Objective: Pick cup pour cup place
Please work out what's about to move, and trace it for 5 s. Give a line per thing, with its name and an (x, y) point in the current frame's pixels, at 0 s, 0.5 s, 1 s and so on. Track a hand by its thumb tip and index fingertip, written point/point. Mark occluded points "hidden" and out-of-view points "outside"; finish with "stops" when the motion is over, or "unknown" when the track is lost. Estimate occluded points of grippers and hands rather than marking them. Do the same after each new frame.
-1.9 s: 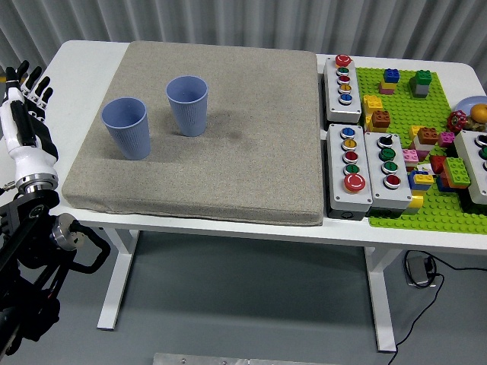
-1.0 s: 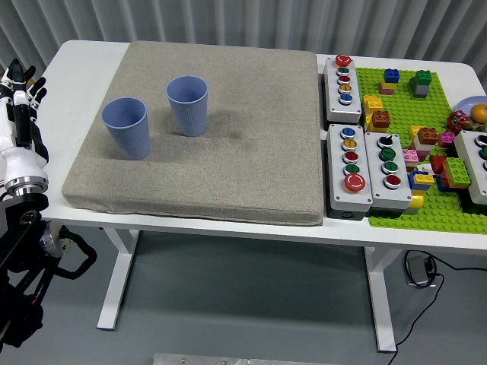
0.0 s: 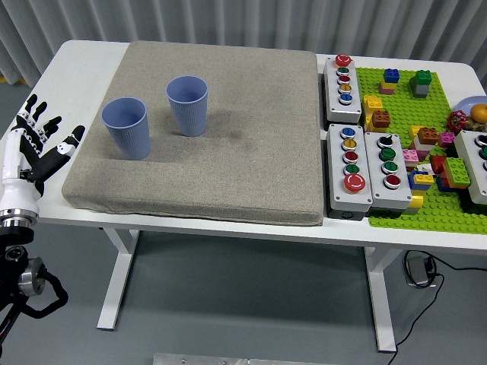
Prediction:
left robot hand: (81, 128)/(34, 96) (103, 147)/(67, 117) (123, 152)/(94, 128) (131, 147)/(99, 123) (137, 143)/(102, 120) (142, 140)/(106, 120) (148, 134)/(110, 117) (152, 130)/(113, 113) (155, 130)/(116, 114) (154, 127)/(116, 113) (157, 131)/(119, 114)

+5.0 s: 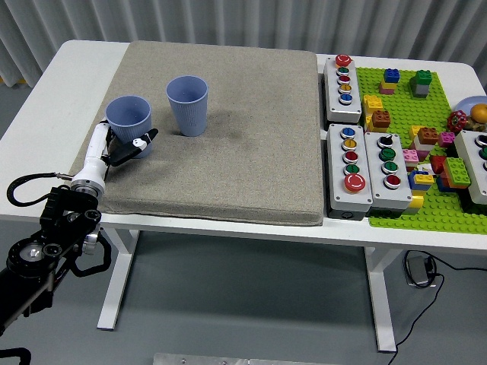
blue ribbed cup: (131, 125) (130, 125) (128, 126) (126, 114) (125, 88) (134, 73) (144, 59) (151, 56) (153, 57) (155, 58) (158, 60)
left robot hand: (157, 131)/(119, 114) (154, 126)/(116, 112) (152, 126)/(115, 112) (151, 115)/(113, 97) (149, 96)/(112, 68) (157, 87)/(127, 48) (164, 79)/(140, 33) (167, 80)/(153, 32) (166, 82)/(161, 35) (166, 84)/(166, 37) (166, 85)/(170, 39)

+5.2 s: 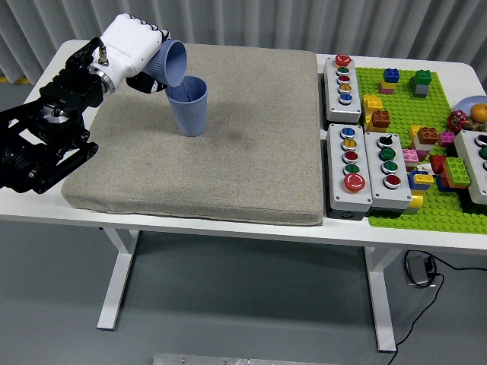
blue ribbed cup: (159, 61) (163, 62) (163, 59) (149, 57) (125, 60) (121, 109) (127, 126) (133, 132) (139, 138) stops
left robot hand: (167, 85)/(172, 40) (167, 87)/(177, 43) (168, 82)/(177, 38) (162, 73)/(151, 38) (149, 65)/(110, 44) (145, 108)/(104, 99) (153, 125)/(112, 114) (159, 133)/(118, 119) (165, 140)/(125, 123) (168, 143)/(128, 122) (166, 139)/(127, 115)

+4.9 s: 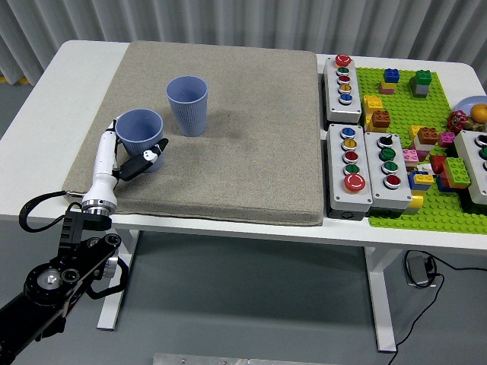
left robot hand: (167, 140)/(126, 116) (165, 138)/(132, 107) (165, 135)/(126, 100) (162, 138)/(120, 102) (151, 147)/(112, 112) (136, 148)/(97, 112) (103, 103)/(58, 69) (40, 70)/(62, 70) (27, 78)/(47, 78) (5, 76)/(19, 73) (14, 75)/(24, 72)

